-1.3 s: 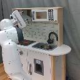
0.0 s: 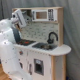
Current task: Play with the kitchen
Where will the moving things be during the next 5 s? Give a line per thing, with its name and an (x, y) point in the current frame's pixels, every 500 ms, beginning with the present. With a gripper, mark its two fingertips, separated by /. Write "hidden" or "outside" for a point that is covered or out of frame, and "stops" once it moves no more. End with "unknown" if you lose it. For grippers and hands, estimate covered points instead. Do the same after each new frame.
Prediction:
gripper: (26, 12)/(29, 18) (28, 15)/(28, 15) (33, 14)/(33, 14) (33, 14)/(33, 14) (33, 14)/(33, 14) (34, 15)/(34, 15) (35, 17)/(35, 17) (35, 18)/(35, 18) (35, 17)/(35, 17) (36, 17)/(36, 17) (37, 18)/(37, 18)

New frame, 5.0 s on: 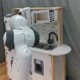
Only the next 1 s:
gripper: (37, 18)/(37, 18) (35, 18)/(35, 18) (33, 14)/(34, 22)

